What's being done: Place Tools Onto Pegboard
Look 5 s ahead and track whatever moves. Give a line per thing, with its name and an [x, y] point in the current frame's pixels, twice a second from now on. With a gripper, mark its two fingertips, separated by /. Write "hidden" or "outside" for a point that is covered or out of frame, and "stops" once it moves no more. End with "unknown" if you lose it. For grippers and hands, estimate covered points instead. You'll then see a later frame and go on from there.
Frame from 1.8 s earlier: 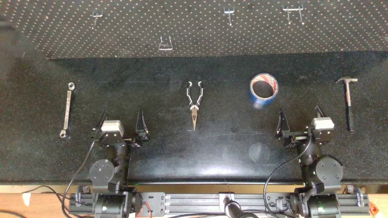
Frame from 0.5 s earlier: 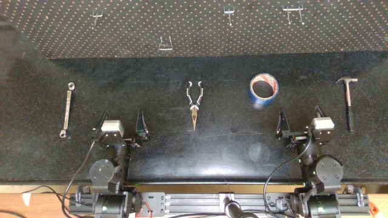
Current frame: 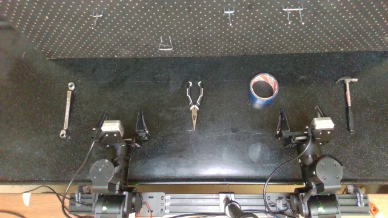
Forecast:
silver ring wrench: [67, 110] [67, 110] [67, 110] [67, 110] [66, 110] [65, 110] [62, 95] [78, 85] [97, 70] [101, 60] [102, 54]
left gripper: [106, 111]/[141, 109] [101, 120]/[136, 119] [77, 109]/[108, 109] [59, 101]/[84, 101] [61, 103]/[77, 103] [63, 104]/[69, 104] [61, 89]/[66, 90] [74, 79]/[79, 79] [93, 64]/[97, 64] [97, 55]/[102, 54] [97, 49]/[102, 48]

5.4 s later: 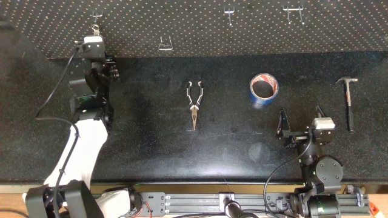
silver ring wrench: [105, 48] [107, 37] stops
black and white needle-nose pliers: [195, 103] [195, 103] [195, 103] [195, 103] [195, 103] [194, 102] [191, 96] [188, 91] hidden [156, 29] hidden
left gripper: [101, 43]/[106, 42] [94, 43]/[118, 44] [113, 77]/[146, 81] [176, 93]/[204, 95] [184, 99]/[208, 99] [184, 94]/[205, 94] [182, 88]/[199, 87] [174, 79]/[189, 77] [151, 51]/[165, 49] [148, 19]/[164, 17] [153, 32]/[172, 31]

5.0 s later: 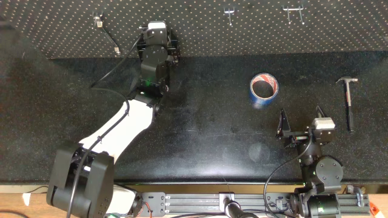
blue tape roll: [264, 89] [264, 89] [264, 89] [264, 89] [264, 89] hidden hidden hidden hidden [228, 26] [229, 23]
left gripper: [153, 32]/[172, 31] [106, 53]/[138, 53] [102, 97]/[136, 93] [106, 108]/[140, 104] [108, 110]/[143, 108] stops
right gripper: [283, 108]/[318, 105] [283, 108]/[318, 105] [283, 108]/[318, 105] [283, 108]/[318, 105] [283, 108]/[318, 105] [273, 104]/[300, 102] [258, 97]/[272, 96] [243, 83]/[248, 82] [226, 57]/[231, 55] [213, 37]/[220, 35] [226, 52]/[243, 48]

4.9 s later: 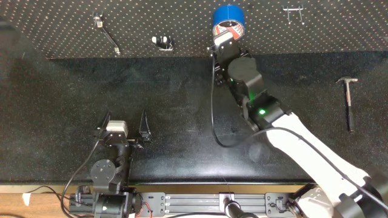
black-handled claw hammer: [349, 102] [349, 102] [349, 102] [349, 102] [344, 89] [317, 34] [292, 27] stops
right gripper: [212, 44]/[229, 39] [280, 83]/[300, 81] [336, 114]/[357, 115] [344, 113]/[355, 114] [341, 98]/[347, 98] [314, 46]/[321, 46] [287, 39]/[298, 39] [279, 101]/[312, 98] [276, 110]/[312, 104] stops

